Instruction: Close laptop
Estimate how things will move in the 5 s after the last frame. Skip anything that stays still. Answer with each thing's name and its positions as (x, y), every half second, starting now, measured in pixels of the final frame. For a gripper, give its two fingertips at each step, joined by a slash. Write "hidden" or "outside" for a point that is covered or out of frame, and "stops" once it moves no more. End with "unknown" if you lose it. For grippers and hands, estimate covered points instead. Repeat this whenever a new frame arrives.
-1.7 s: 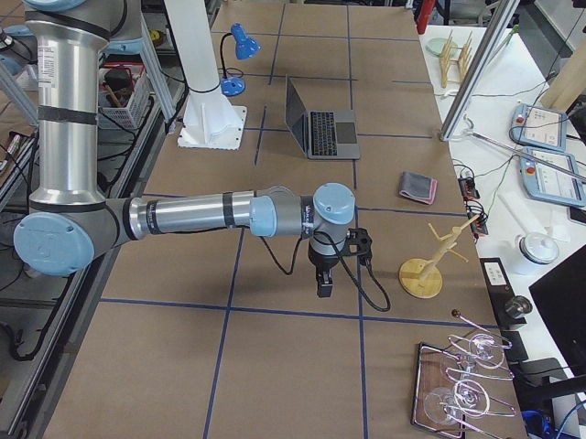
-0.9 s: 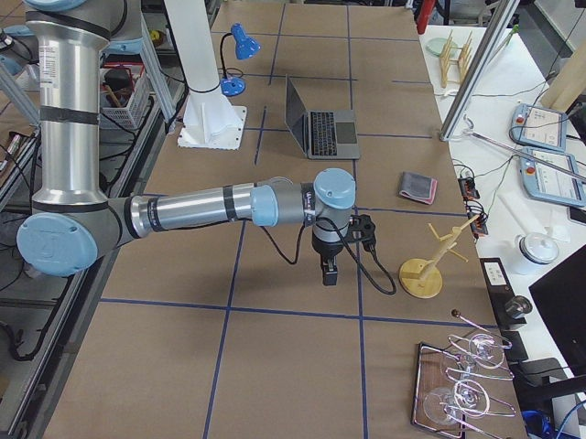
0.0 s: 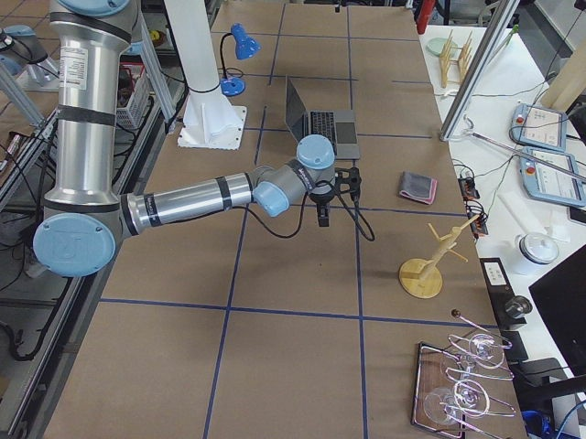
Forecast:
robot's left gripper: (344, 9)/(338, 14) (329, 39)/(323, 40) (312, 60)/(308, 59) (296, 72)/(293, 70) (285, 77)/(285, 77) (282, 81)/(282, 81) (283, 84)/(283, 84) (282, 83)/(282, 82) (282, 81)/(282, 81) (286, 81)/(286, 81) (297, 79)/(297, 79)
robot's right gripper: (325, 198)/(326, 224) (307, 171)/(306, 197) (290, 154)/(291, 179) (271, 152)/(272, 169) (260, 155)/(260, 155) (258, 142)/(258, 142) (266, 134)/(266, 134) (270, 128)/(270, 128) (277, 126)/(277, 126) (288, 122)/(288, 122) (297, 119)/(297, 119)

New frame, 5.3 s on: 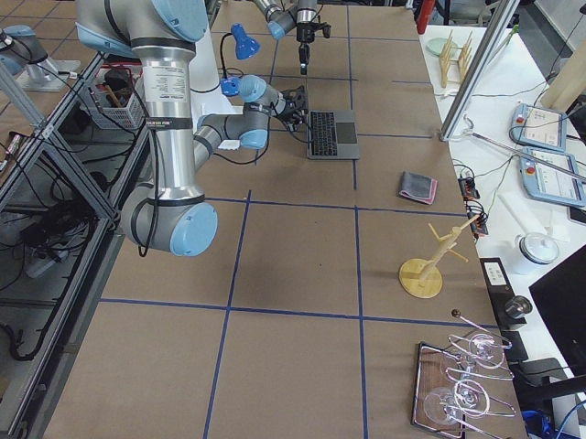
robot's left gripper: (304, 76)/(304, 76) (313, 75)/(313, 75) (324, 82)/(324, 82) (336, 86)/(336, 86) (346, 96)/(346, 96) (349, 107)/(349, 107) (348, 104)/(349, 105) (355, 74)/(357, 79) (354, 34)/(352, 42) outside/(340, 5) outside
robot's right gripper: (303, 122)/(303, 122) (316, 125)/(316, 125) (326, 127)/(326, 127) (338, 133)/(338, 133) (347, 143)/(347, 143) (351, 156)/(351, 156) (356, 155)/(356, 157) (365, 158)/(365, 175) (369, 192)/(374, 213) (355, 236)/(363, 263) (331, 259)/(338, 289)

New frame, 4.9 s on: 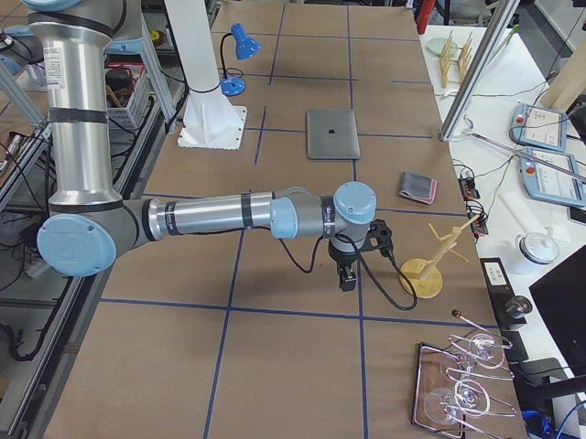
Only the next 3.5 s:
robot's right gripper: (335, 255)/(343, 285) (326, 262)/(333, 293) stops

